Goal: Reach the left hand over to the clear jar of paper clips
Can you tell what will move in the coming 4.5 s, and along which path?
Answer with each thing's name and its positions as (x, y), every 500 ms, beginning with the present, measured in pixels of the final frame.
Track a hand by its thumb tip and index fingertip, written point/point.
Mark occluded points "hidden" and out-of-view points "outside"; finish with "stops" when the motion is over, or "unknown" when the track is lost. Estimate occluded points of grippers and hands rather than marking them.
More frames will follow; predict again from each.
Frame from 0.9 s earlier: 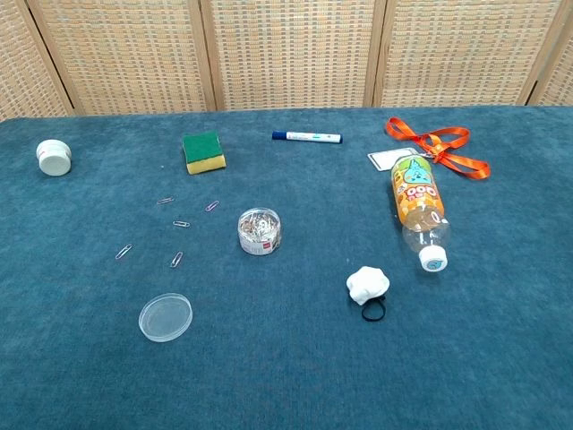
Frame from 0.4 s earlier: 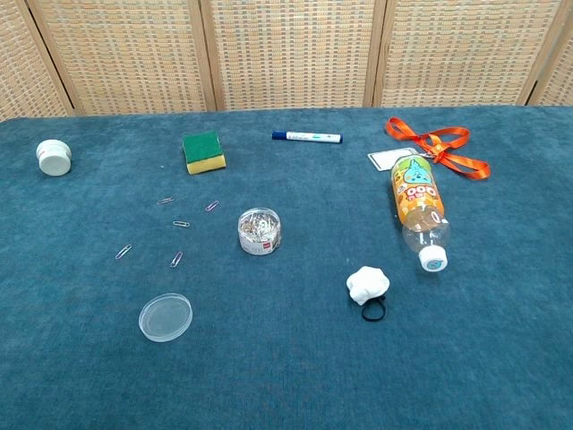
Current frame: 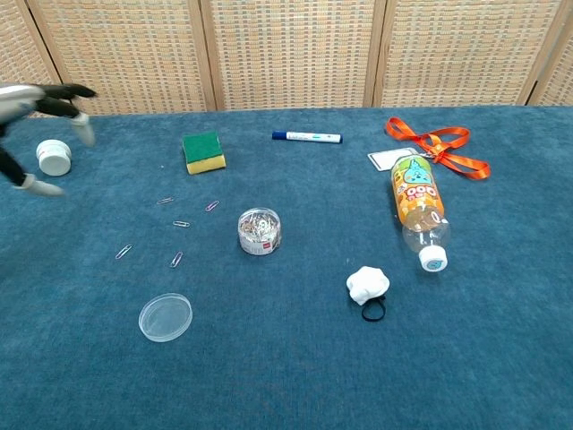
silver paper clip: (181, 224) (181, 224) (181, 224) (181, 224) (178, 225) (180, 211) (215, 195) (237, 197) (245, 213) (253, 224)
left robot hand: (63, 192)/(92, 144) (151, 210)/(168, 191) (173, 223)/(186, 211) (177, 228)/(187, 217) (180, 231)/(181, 223) (185, 216)/(184, 210) (221, 200)/(219, 194) (243, 201)/(240, 196) (246, 216)/(253, 196) (248, 227)/(270, 183)

